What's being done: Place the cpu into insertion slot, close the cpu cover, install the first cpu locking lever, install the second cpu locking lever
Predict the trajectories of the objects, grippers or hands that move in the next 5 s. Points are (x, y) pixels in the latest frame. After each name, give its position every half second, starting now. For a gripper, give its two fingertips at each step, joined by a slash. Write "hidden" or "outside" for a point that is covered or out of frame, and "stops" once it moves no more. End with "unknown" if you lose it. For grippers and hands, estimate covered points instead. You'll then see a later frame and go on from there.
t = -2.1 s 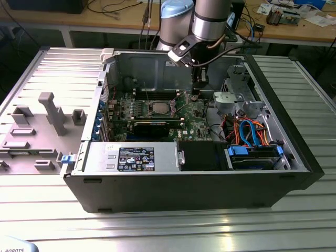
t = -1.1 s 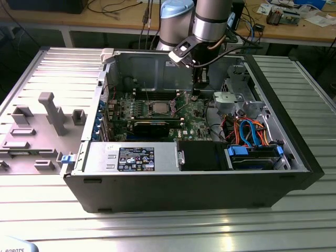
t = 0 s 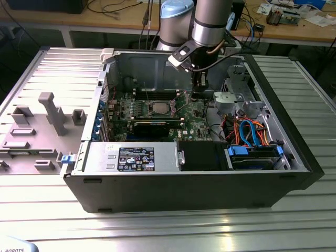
gripper: (195, 96)/(195, 96) (192, 97)/(192, 97) (191, 97)/(191, 97) (191, 97)/(191, 97) (191, 97)/(191, 97) (189, 97)/(189, 97) stops

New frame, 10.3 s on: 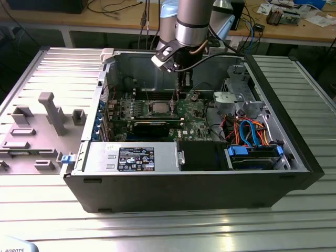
metal CPU socket cover: (175, 101) (174, 101) (174, 101) (174, 101) (173, 101) (173, 101) (173, 101) (172, 101) (168, 103) (162, 107) (161, 108)

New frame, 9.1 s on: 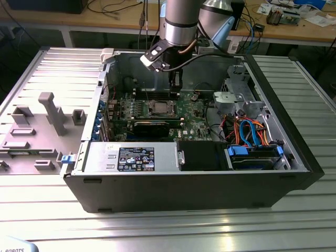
gripper: (173, 97)/(173, 97) (172, 97)/(172, 97) (171, 98)/(171, 98) (170, 99)/(170, 98) (170, 99)/(170, 98) (170, 99)/(170, 99) (169, 99)/(169, 99) (169, 99)/(169, 99) stops

